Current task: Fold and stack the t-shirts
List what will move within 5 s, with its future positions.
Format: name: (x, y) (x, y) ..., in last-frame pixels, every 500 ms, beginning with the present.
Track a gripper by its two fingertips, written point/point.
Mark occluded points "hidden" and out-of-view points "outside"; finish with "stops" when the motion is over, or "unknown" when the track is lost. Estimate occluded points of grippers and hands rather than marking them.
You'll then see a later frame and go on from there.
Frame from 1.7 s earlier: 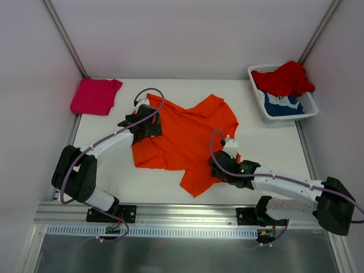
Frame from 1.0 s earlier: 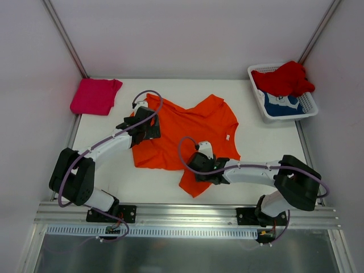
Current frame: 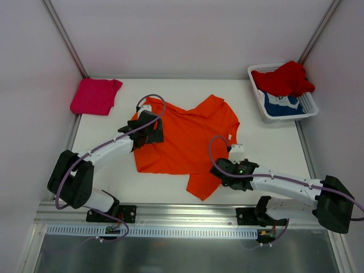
orange t-shirt: (187, 144) (187, 144) (187, 144) (187, 144) (187, 143) (191, 145) (195, 148) stops
robot's left gripper: (140, 138)/(159, 137) (150, 151)/(167, 151) (148, 150)/(166, 150) (146, 151)/(164, 151) (146, 150)/(164, 151) (145, 149)/(164, 149) (145, 148)/(164, 149) (156, 155)/(173, 156) (166, 169)/(180, 171) (166, 170)/(175, 171) (167, 169)/(175, 170)
robot's right gripper: (230, 176)/(241, 176) (226, 174)/(237, 173) (204, 175)/(214, 172) (200, 176)/(210, 173) (201, 175)/(212, 175) (211, 176)/(222, 177) (223, 182)/(234, 182) (222, 182)/(233, 181) (221, 180)/(232, 179) stops

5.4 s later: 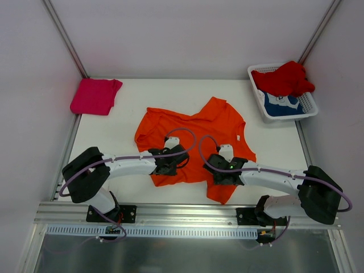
robot's left gripper: (168, 170)/(172, 170) (169, 169)/(169, 169) (163, 162)/(164, 162) (161, 163)/(161, 163) (161, 163)/(162, 163) (160, 164)/(163, 164) (164, 167)/(167, 167) (165, 166)/(170, 167) (165, 166)/(169, 167) (166, 168)/(166, 168) (158, 161)/(158, 161)

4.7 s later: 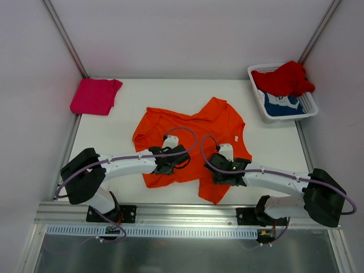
robot's left gripper: (165, 168)/(165, 168) (147, 159)/(148, 159) (123, 170)/(123, 169) (121, 171)/(121, 170) (114, 174)/(128, 171) (130, 146)/(145, 144) (147, 127)/(159, 128) (154, 112)/(166, 115) (151, 114)/(161, 117) (154, 117)/(161, 118) (157, 118)/(159, 118)
robot's right gripper: (217, 178)/(228, 177) (217, 179)/(227, 177) (216, 179)/(227, 177) (213, 177)/(224, 175) (214, 178)/(224, 176) (210, 157)/(221, 156) (210, 142)/(221, 142) (221, 136)/(232, 136) (224, 133)/(234, 134) stops

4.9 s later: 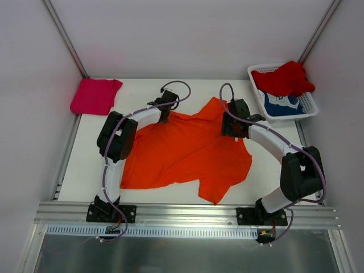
orange t-shirt: (188, 149) (188, 149) (186, 148) (182, 145) (181, 144) (181, 144) (178, 144) (176, 143) (174, 143) (174, 143) (176, 145)
robot's left gripper: (156, 118)/(159, 118) (157, 118)/(157, 118) (150, 107)/(150, 107) (145, 104)/(146, 105) (146, 107)/(146, 107) (140, 106)/(140, 106) (112, 105)/(113, 105) (102, 98)/(103, 99) (97, 104)/(114, 106) (119, 103)/(136, 104) (122, 106)/(140, 107)
robot's right gripper: (224, 133)/(234, 134) (223, 134)/(233, 135) (221, 133)/(231, 134) (219, 133)/(229, 134) (220, 134)/(229, 135) (220, 134)/(229, 135) (220, 134)/(229, 135) (220, 134)/(229, 135) (219, 134)/(229, 135) (211, 140)/(220, 141) (212, 142)/(222, 144)

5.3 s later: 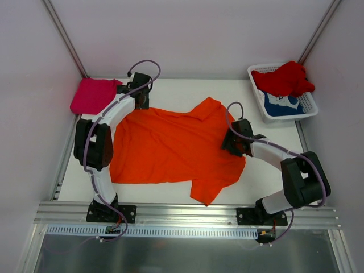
robot's left gripper: (121, 106)/(139, 106) (121, 107)/(139, 108) (129, 113)/(147, 113) (138, 120)/(156, 121) (139, 122)/(157, 124) (131, 119)/(149, 118) (127, 119)/(144, 117) (132, 127)/(150, 124) (133, 142)/(151, 137) (126, 159)/(143, 152) (113, 168)/(131, 158)
robot's right gripper: (221, 147)/(230, 151) (232, 148)/(241, 154) (215, 138)/(224, 140) (203, 124)/(212, 124) (193, 128)/(200, 129) (200, 122)/(209, 123) (210, 120)/(218, 122) (216, 131)/(225, 132) (216, 141)/(226, 141) (221, 155)/(231, 154) (232, 159)/(243, 159)

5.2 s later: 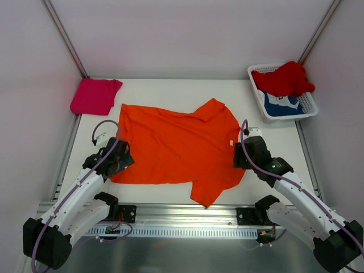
robot's left gripper: (109, 171)/(127, 161) (108, 176)/(125, 167) (111, 181)/(124, 173) (111, 181)/(125, 173) (115, 177)/(128, 169) (111, 177)/(124, 168) (123, 154)/(138, 148) (135, 138)/(150, 133) (138, 131)/(152, 125) (136, 129)/(150, 125) (134, 129)/(149, 125)
robot's right gripper: (235, 159)/(246, 159) (235, 159)/(247, 159) (232, 156)/(243, 156) (230, 157)/(242, 157) (231, 156)/(243, 156) (228, 159)/(239, 159) (216, 158)/(227, 157) (199, 146)/(208, 144) (194, 140)/(202, 141) (210, 128)/(221, 125) (211, 131)/(222, 127)

